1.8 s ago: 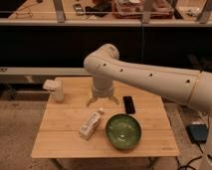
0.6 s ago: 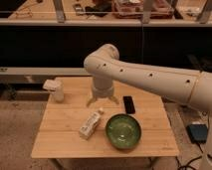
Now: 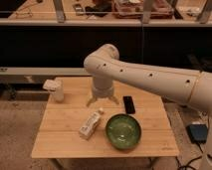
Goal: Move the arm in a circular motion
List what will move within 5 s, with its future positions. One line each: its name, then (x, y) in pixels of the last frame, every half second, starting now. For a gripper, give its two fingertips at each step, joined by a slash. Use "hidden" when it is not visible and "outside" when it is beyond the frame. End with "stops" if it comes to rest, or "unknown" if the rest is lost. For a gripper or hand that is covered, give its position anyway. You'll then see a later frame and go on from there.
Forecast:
robot's right gripper: (115, 104)/(89, 106) (115, 104)/(89, 106) (107, 93)/(82, 95) (108, 81)/(85, 83) (123, 78)/(101, 79) (140, 77)/(119, 79) (157, 86)/(134, 88) (170, 97)/(146, 99) (178, 113)/(151, 116) (170, 129)/(141, 132) (148, 131)/(118, 134)

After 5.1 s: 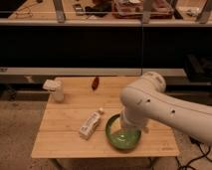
robot's right gripper: (144, 131)/(115, 134) (121, 130)/(91, 134) (105, 115)/(77, 118) (100, 104)/(73, 107) (104, 85)/(79, 85) (118, 80)/(94, 74) (141, 96)/(116, 88) (137, 125)/(110, 112) (117, 125)/(88, 116) (98, 100)/(69, 98) (111, 87)/(86, 85)

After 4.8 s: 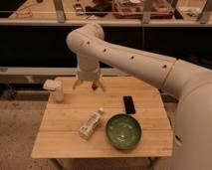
robot's right gripper: (102, 92)/(75, 91) (128, 89)/(104, 84) (147, 110)/(123, 98) (142, 128)/(115, 116) (97, 120)/(65, 118) (65, 92)/(35, 94) (99, 82)/(75, 81) (140, 109)/(116, 100) (148, 155)/(123, 133) (125, 156)/(98, 137) (97, 107)/(67, 101)

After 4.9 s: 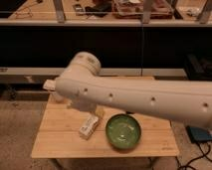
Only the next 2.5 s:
robot's right gripper: (101, 118)/(72, 110) (94, 69)/(68, 70) (121, 61)/(97, 62) (149, 95)/(126, 86) (153, 119)/(128, 108) (117, 106)/(90, 105)

